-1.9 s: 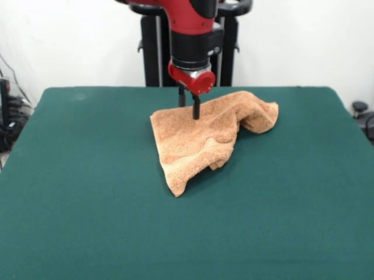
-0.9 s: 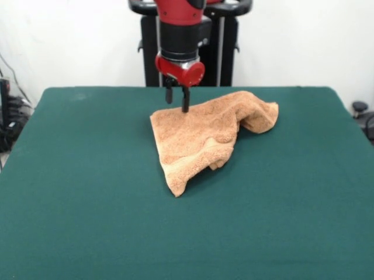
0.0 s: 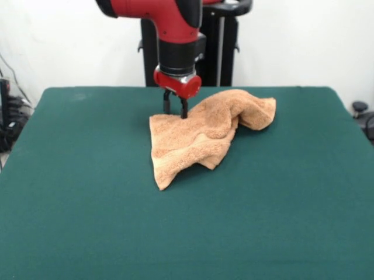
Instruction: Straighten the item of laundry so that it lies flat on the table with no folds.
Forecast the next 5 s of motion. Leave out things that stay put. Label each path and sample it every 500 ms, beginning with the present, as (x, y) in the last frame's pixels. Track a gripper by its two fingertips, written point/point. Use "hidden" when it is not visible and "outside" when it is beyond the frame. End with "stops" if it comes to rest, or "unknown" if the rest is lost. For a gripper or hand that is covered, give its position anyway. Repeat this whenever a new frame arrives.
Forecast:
gripper: (181, 121)/(169, 115) (181, 121)/(169, 115) (181, 121)/(168, 116) (180, 121)/(167, 116) (179, 120)/(166, 116) (179, 119)/(165, 116) (178, 117)/(165, 115) (178, 116)/(165, 115) (178, 115)/(164, 115) (178, 115)/(165, 115) (168, 113)/(155, 111)

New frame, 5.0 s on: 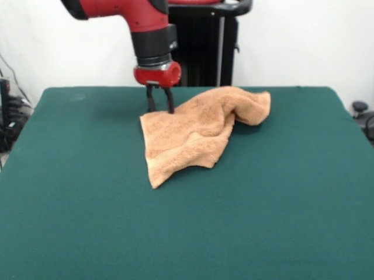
orange towel: (197, 129) (190, 126) (185, 124) stops
gripper: (168, 113)/(155, 111) (137, 100)/(125, 95) (125, 94)/(114, 88) (125, 96)/(113, 90) (124, 96)/(112, 90) (130, 98)/(118, 92) (147, 104)/(133, 99) (158, 109)/(143, 104) (164, 122)/(149, 117) (164, 126)/(149, 120) (163, 126)/(148, 121)

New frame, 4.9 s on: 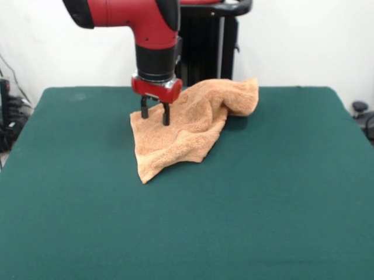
gripper: (163, 126)/(148, 121) (162, 126)/(148, 121) (161, 125)/(147, 121) (158, 125)/(144, 121) (157, 125)/(143, 121) (155, 124)/(142, 120) (154, 123)/(142, 120) (153, 122)/(141, 120) (155, 119)/(142, 119) (157, 117)/(143, 119) (158, 117)/(143, 119)

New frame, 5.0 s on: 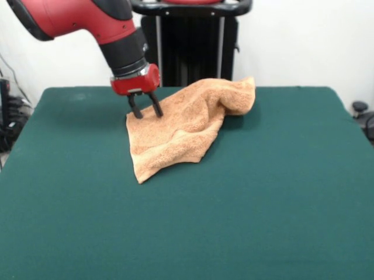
orange towel: (183, 124) (183, 124) (183, 124) (183, 124) (183, 124) (182, 124) (182, 124) (182, 124) (182, 123) (181, 123) (175, 122)
gripper: (158, 117)/(143, 119) (157, 117)/(143, 119) (157, 117)/(143, 119) (157, 117)/(143, 119) (157, 117)/(143, 119) (144, 119)/(144, 119) (144, 119)/(144, 119) (144, 119)/(144, 119) (144, 119)/(144, 119) (143, 118)/(143, 118) (136, 117)/(136, 117)

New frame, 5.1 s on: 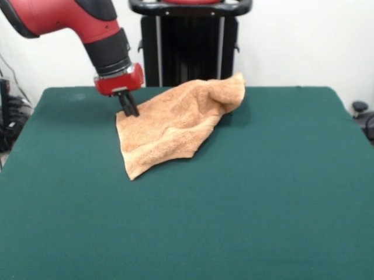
orange towel: (174, 121) (160, 119) (149, 116) (138, 113) (131, 111) (131, 111) (125, 110) (119, 109) stops
gripper: (133, 117)/(133, 117) (119, 114)/(119, 114) (108, 112)/(108, 112) (89, 108)/(89, 108) (85, 107)/(85, 107) (85, 107)/(85, 107) (79, 105)/(79, 105) (71, 103)/(71, 103) stops

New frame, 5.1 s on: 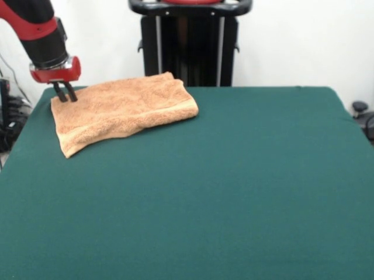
orange towel: (119, 109) (118, 109) (113, 109) (109, 108) stops
gripper: (73, 103)/(70, 103) (73, 103)/(70, 103) (67, 99)/(61, 99) (59, 92)/(50, 92) (56, 80)/(40, 79) (60, 73)/(43, 72) (83, 86)/(65, 86) (107, 97)/(88, 97) (137, 108)/(120, 109) (144, 113)/(127, 113) (144, 114)/(127, 113)

